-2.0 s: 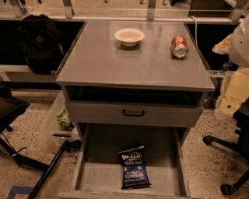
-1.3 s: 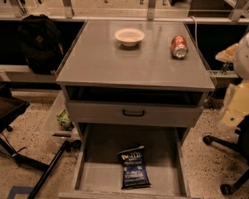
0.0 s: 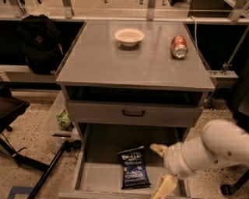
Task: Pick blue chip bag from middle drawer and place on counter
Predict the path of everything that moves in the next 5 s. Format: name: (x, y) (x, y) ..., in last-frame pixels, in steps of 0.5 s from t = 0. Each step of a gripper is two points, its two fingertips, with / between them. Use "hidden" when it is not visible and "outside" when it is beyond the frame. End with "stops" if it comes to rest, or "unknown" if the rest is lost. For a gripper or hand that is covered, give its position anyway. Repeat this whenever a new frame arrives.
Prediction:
robot gripper: (153, 197)/(151, 147) (150, 197)/(144, 159) (149, 197)/(142, 164) (141, 193)/(151, 154) (139, 177)/(164, 143) (140, 168)/(170, 140) (135, 168)/(167, 140) (129, 174)/(159, 140) (126, 175)/(155, 140) (124, 181)/(152, 144) (127, 173)/(153, 135)

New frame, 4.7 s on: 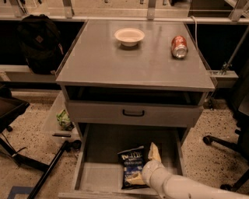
robot gripper: (126, 180)/(153, 143) (128, 170)/(153, 132) (129, 166)/(153, 127) (130, 165)/(151, 125) (131, 164)/(150, 123) (133, 167)/(152, 128) (132, 172)/(151, 134) (132, 177)/(150, 141) (131, 183)/(148, 147) (129, 187)/(146, 152) (127, 191)/(144, 157)

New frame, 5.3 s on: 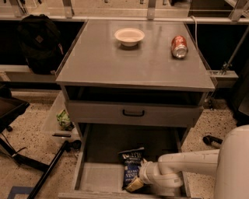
blue chip bag: (135, 169) (134, 169) (134, 169) (134, 169) (134, 168) (131, 169) (128, 171) (126, 177) (124, 183) (120, 174) (109, 161)
robot gripper: (127, 189)/(142, 160) (127, 188)/(141, 161) (127, 187)/(141, 161) (128, 186)/(141, 162) (129, 183)/(139, 164) (124, 185)/(136, 164) (120, 188)/(134, 165) (118, 194)/(132, 171) (116, 197)/(131, 177) (110, 193)/(128, 168) (96, 184)/(117, 155)

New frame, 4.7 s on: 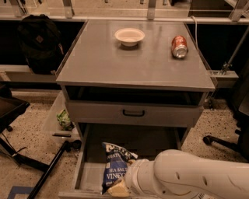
blue chip bag: (119, 171) (104, 155) (98, 141) (98, 128) (108, 95) (122, 54) (127, 30) (135, 20) (151, 22) (157, 25) (162, 28)
robot gripper: (108, 191)/(126, 165) (90, 181)/(112, 150) (83, 168)/(107, 137) (81, 154)/(108, 124) (91, 117)/(117, 93) (104, 73)/(128, 54) (108, 50)/(132, 31) (116, 36)/(139, 19) (135, 32)/(153, 19) (141, 32)/(158, 21) (146, 32)/(163, 23)

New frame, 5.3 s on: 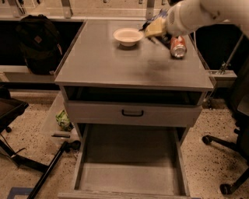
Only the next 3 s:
blue chip bag: (161, 29) (151, 42) (150, 52) (150, 61) stops
robot gripper: (145, 33)/(163, 24) (135, 46)/(152, 37) (136, 55)/(152, 46) (137, 65)/(152, 56) stops

